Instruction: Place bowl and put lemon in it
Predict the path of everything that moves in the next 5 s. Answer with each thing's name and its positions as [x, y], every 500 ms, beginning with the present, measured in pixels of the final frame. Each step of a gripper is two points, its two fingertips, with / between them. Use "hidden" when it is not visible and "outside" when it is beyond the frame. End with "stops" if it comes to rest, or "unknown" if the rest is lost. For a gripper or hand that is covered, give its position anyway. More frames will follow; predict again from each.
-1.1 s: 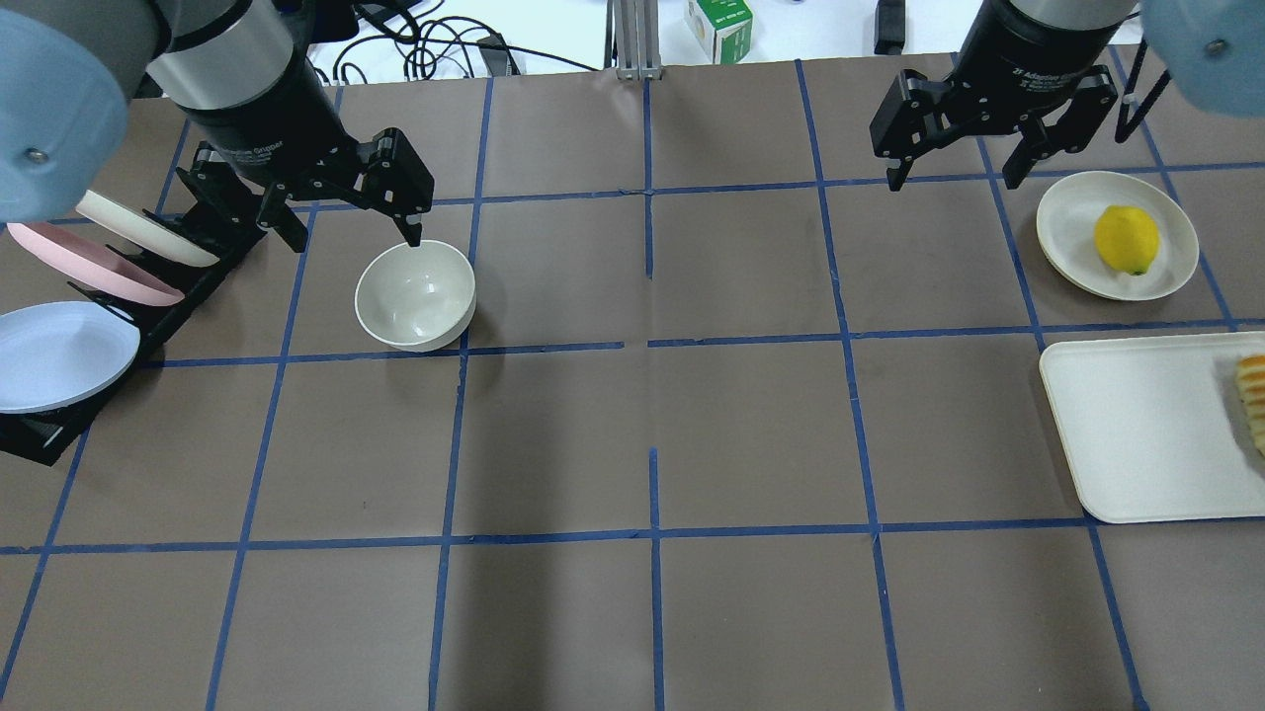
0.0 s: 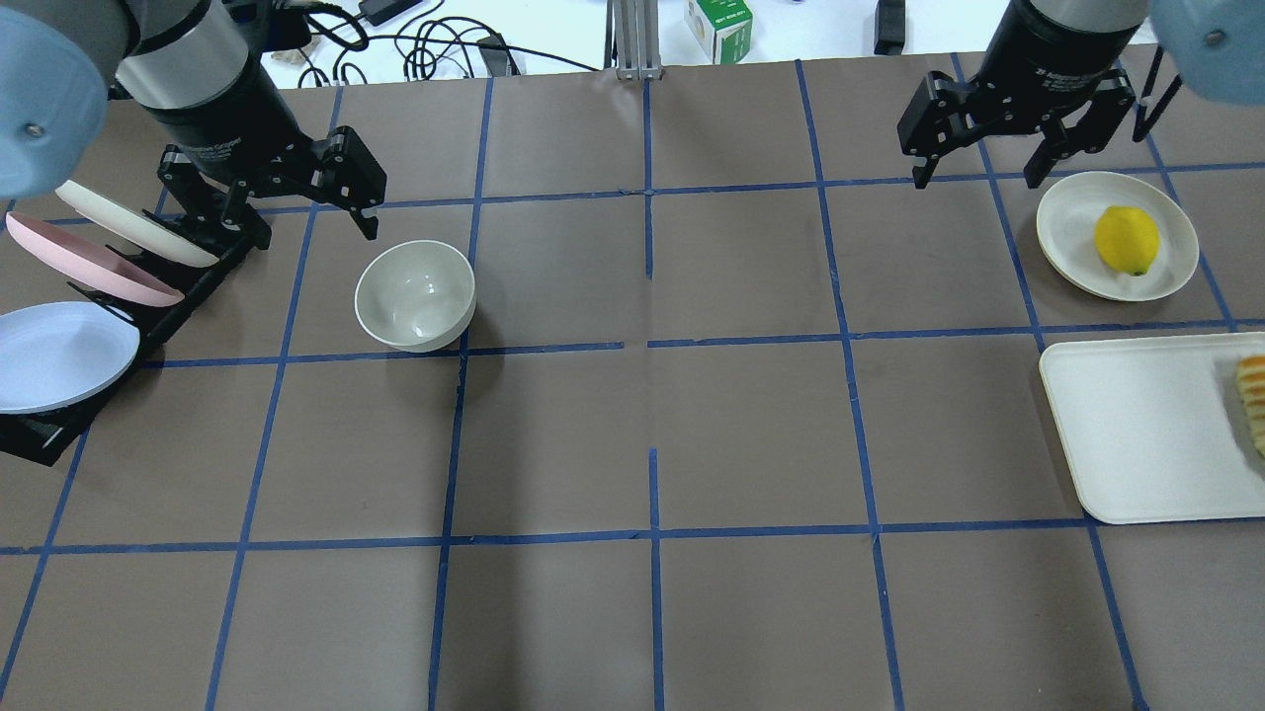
white bowl: [415, 296] [415, 296] [415, 296] [415, 296] [410, 298] [408, 300] [443, 287] [520, 280] [639, 296] [649, 315] [650, 318]
yellow lemon: [1127, 239] [1127, 239] [1127, 239] [1127, 239] [1129, 240] [1143, 237] [1151, 212] [1111, 184] [1028, 174] [915, 186] [825, 212]
robot's left gripper: [275, 242]/[374, 231] [290, 263]/[368, 256] [315, 314]/[382, 306] [323, 320]/[388, 312] [354, 317]/[366, 316] [363, 316]/[363, 316] [384, 296]/[384, 296] [490, 296]/[490, 296] [585, 315]/[585, 315] [596, 334]/[596, 334] [575, 329]/[607, 321]
robot's right gripper: [919, 181]/[1022, 180] [1042, 172]/[1135, 182] [1113, 185]/[1196, 191] [1112, 213]/[1188, 217] [1102, 236]/[1176, 239] [1115, 239]/[1168, 241] [1136, 210]/[1195, 213] [1073, 173]/[1136, 175] [993, 173]/[1055, 177] [877, 187]/[937, 191] [758, 211]/[815, 218]

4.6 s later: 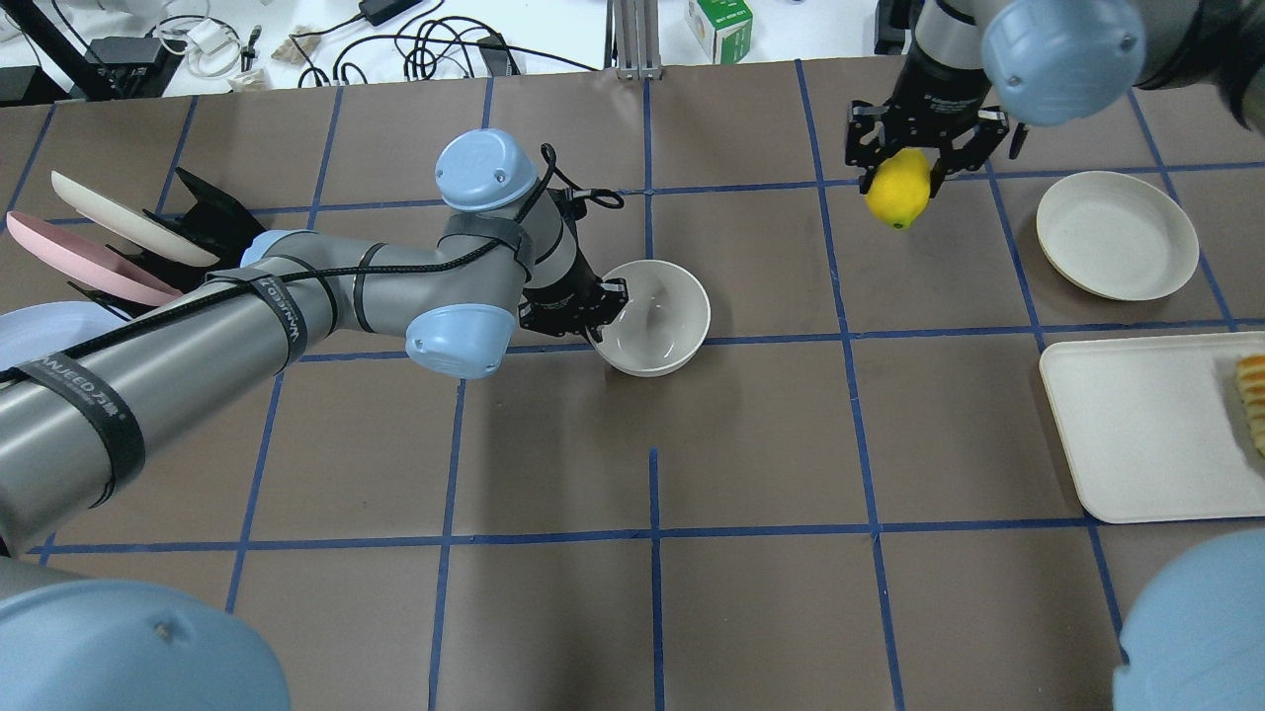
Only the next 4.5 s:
yellow lemon: [899, 188] [813, 216] [726, 245] [677, 270] [664, 292] [650, 314] stops
robot's left gripper: [596, 335]/[596, 335] [569, 324]/[607, 314] [472, 283]/[556, 272] [395, 283]/[495, 280] [323, 270]/[424, 272] [276, 251]/[379, 244] [276, 243]/[379, 234] stops
robot's right gripper: [860, 189]/[920, 193] [744, 215]/[800, 222] [669, 248]/[723, 256] [622, 283]/[673, 291] [625, 306]/[675, 313] [619, 302]/[687, 310] [646, 263]/[721, 274] [755, 204]/[843, 218] [869, 201]/[972, 223] [879, 210]/[986, 223]

